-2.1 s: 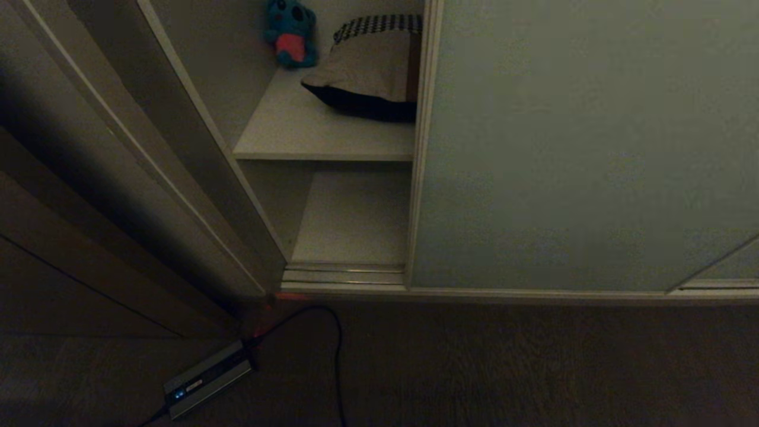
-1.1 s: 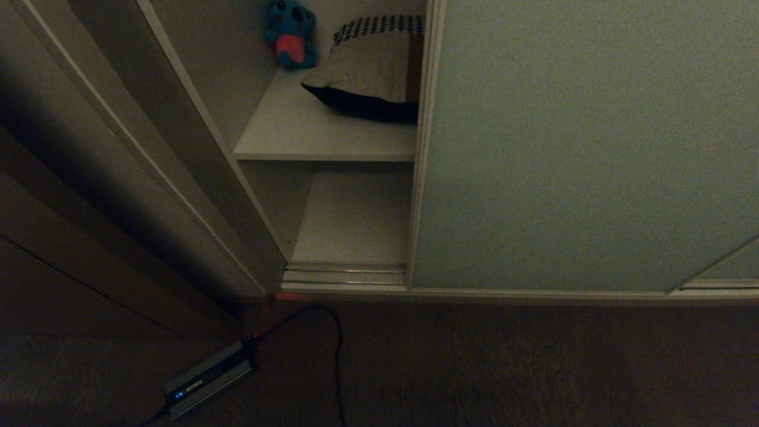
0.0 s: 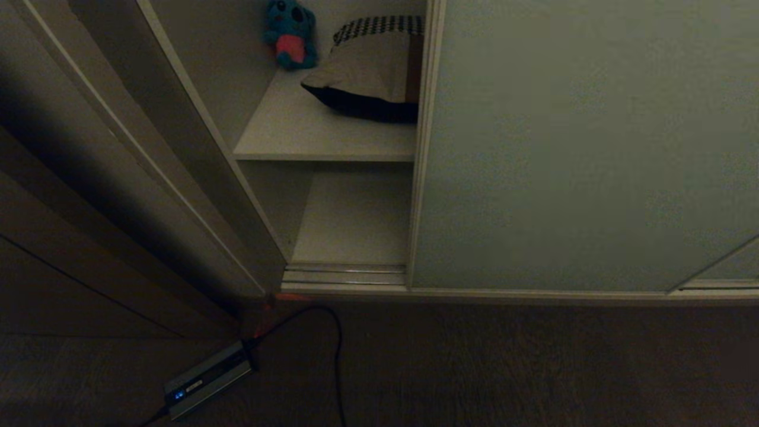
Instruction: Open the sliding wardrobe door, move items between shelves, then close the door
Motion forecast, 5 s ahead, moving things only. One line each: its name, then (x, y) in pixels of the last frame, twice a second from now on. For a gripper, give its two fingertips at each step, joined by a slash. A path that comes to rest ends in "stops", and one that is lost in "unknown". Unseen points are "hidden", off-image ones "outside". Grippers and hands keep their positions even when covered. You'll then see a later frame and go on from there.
robot's left gripper: outside outside outside outside outside outside outside outside (433, 43)/(434, 42) (448, 77)/(448, 76) (448, 83)/(449, 83)

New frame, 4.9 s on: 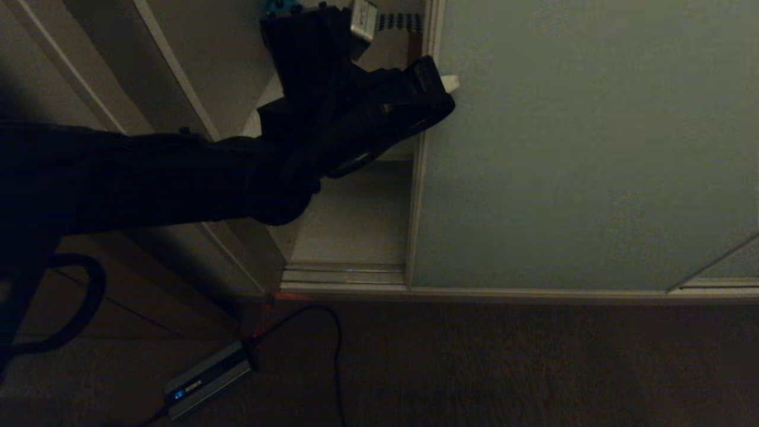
pale green sliding wardrobe door: (584, 142) (585, 142) (586, 142) (576, 142) (553, 140) (493, 133) (451, 127) (442, 126) (441, 125) (426, 122) (426, 122)
robot's left gripper: (450, 83)/(451, 83) (449, 83)/(449, 82) (435, 78)/(436, 77) (398, 69)/(399, 69) (338, 45)/(338, 45) (249, 20)/(249, 20) outside (245, 11)/(246, 10) (224, 8)/(225, 7) outside outside

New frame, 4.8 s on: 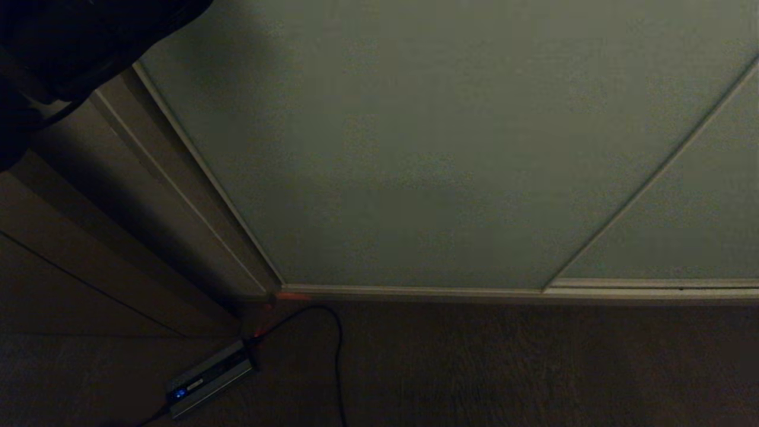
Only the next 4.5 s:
robot's left gripper: outside outside (22, 63)/(23, 62) outside outside outside outside stops

